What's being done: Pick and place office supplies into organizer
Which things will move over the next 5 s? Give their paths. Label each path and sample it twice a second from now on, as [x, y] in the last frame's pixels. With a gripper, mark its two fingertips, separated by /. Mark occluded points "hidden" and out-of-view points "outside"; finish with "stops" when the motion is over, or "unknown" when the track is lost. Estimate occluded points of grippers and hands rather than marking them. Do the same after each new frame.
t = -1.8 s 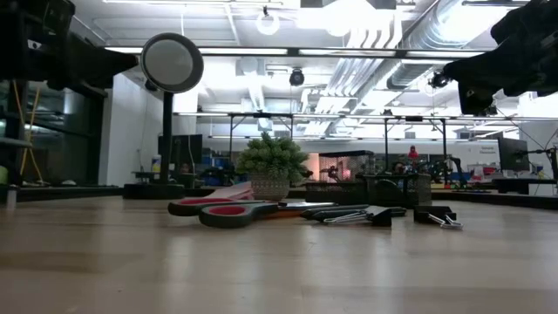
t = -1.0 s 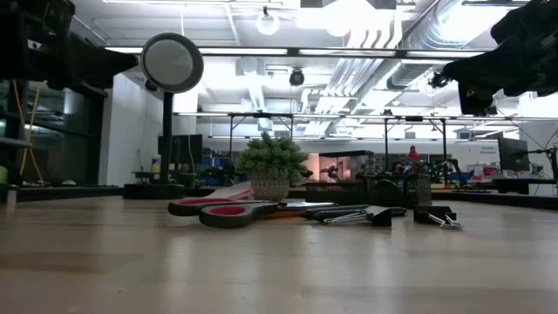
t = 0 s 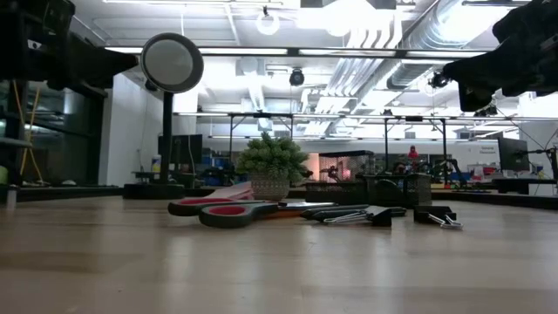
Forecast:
robot's left gripper: [137, 63]/[137, 63] [137, 63]/[137, 63] [141, 66]/[141, 67] [136, 59]/[136, 59] [136, 57]/[133, 58] [142, 63]/[134, 62] [146, 50]/[140, 50] [152, 53]/[149, 56] [167, 48]/[163, 52] [168, 73]/[162, 77] [156, 92]/[149, 94]
robot's right gripper: [444, 72]/[443, 73] [444, 72]/[443, 73] [444, 72]/[443, 73] [444, 72]/[443, 73] [443, 72]/[442, 73] [440, 66]/[440, 67] [437, 61]/[432, 66] [434, 42]/[425, 54] [387, 47]/[382, 55] [331, 72]/[332, 79] [277, 123]/[286, 128]

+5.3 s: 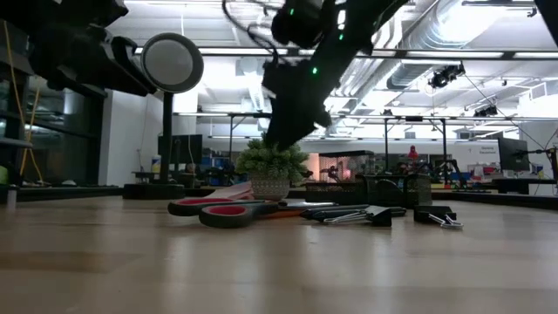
pink sticky note pad: [231, 193] [231, 193] [231, 193] [232, 193] [236, 194] [237, 197] [233, 185] [236, 150] [249, 116] [288, 100] [328, 84]
robot's left gripper: [155, 93]/[148, 95] [147, 104]/[140, 106] [147, 104]/[140, 106] [135, 118]/[126, 120] [134, 118]/[127, 121] [134, 119]/[127, 122] [133, 120]/[126, 124] [131, 121]/[124, 126] stops
robot's right gripper: [265, 148]/[277, 151] [256, 153]/[270, 161] [238, 157]/[253, 165] [225, 187]/[240, 191] [231, 195]/[239, 197] [237, 200]/[237, 200] [227, 173]/[227, 173] [229, 143]/[229, 143] [254, 101]/[254, 101] [315, 69]/[315, 69] [333, 39]/[333, 39]

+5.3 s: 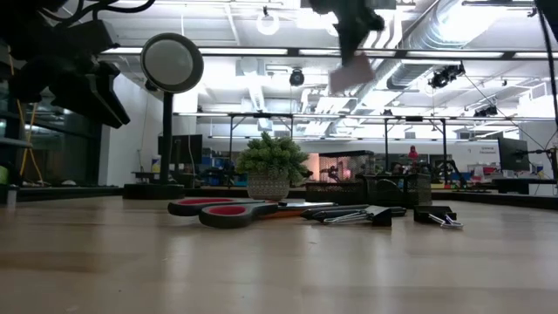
pink sticky note pad: [351, 74] [389, 111] [395, 143] [393, 159] [393, 172] [392, 174] [393, 176] [393, 183] [393, 193] stops
robot's left gripper: [128, 124]/[121, 127] [134, 118]/[128, 121] [142, 111]/[136, 112] [142, 111]/[136, 112] [175, 78]/[171, 78] [210, 99]/[211, 99] [224, 98]/[225, 97] [224, 98]/[225, 98] [220, 107]/[221, 107] [216, 115]/[215, 116] [212, 121]/[212, 122]
robot's right gripper: [350, 66]/[350, 66] [385, 99]/[385, 99] [391, 135]/[391, 135] [387, 146]/[387, 146] [387, 162]/[387, 162] [388, 164]/[388, 164] [388, 164]/[388, 164] [386, 163]/[389, 164] [381, 160]/[388, 163] [407, 146]/[409, 150] [457, 136]/[438, 138]

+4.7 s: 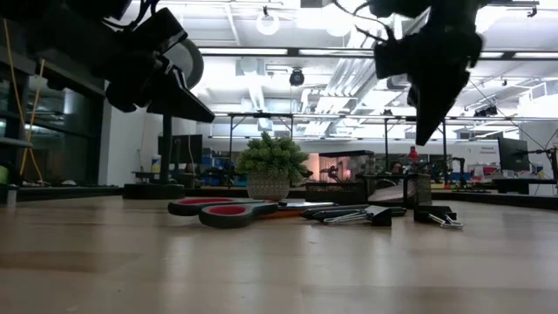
black binder clip: [437, 216] [437, 216] [437, 216] [437, 216] [437, 216] [439, 216] [448, 217] [434, 210] [404, 195] [374, 169] [342, 161]
robot's left gripper: [213, 120]/[212, 121] [212, 122]/[211, 123] [210, 124]/[209, 126] [210, 124]/[209, 126] [210, 125]/[209, 126] [209, 127]/[207, 128] [209, 127]/[207, 129] [209, 127]/[207, 129] [208, 128]/[207, 130] [203, 135]/[202, 136] [203, 135]/[202, 136]
robot's right gripper: [421, 142]/[420, 146] [459, 125]/[431, 125] [480, 187]/[445, 181] [481, 200]/[446, 193] [468, 216]/[435, 209] [475, 231]/[446, 227] [470, 234]/[455, 232] [455, 232]/[454, 232] [409, 196]/[409, 196] [376, 163]/[376, 163] [332, 157]/[332, 157]

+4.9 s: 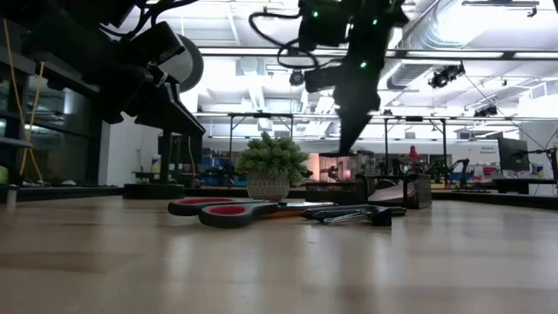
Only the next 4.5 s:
black binder clip: [343, 160] [338, 165] [334, 171] [333, 175] hidden hidden hidden hidden hidden hidden
black binder clip: [363, 216] [363, 216] [363, 216] [363, 216] [363, 216] [363, 216] [363, 216] [368, 217] [373, 218] [377, 218]
robot's left gripper: [203, 134]/[202, 136] [202, 136]/[201, 137] [202, 136]/[201, 138] [200, 138]/[199, 140] [198, 141]/[196, 143] [198, 141]/[196, 143] [197, 136]/[194, 138] [183, 122]/[179, 123] [179, 123]/[175, 124] [179, 125]/[175, 127]
robot's right gripper: [342, 155]/[342, 155] [332, 159]/[332, 159] [329, 161]/[329, 161] [327, 161]/[328, 160] [325, 163]/[328, 163] [340, 165]/[339, 167] [343, 147]/[339, 151] [360, 226]/[354, 225] stops

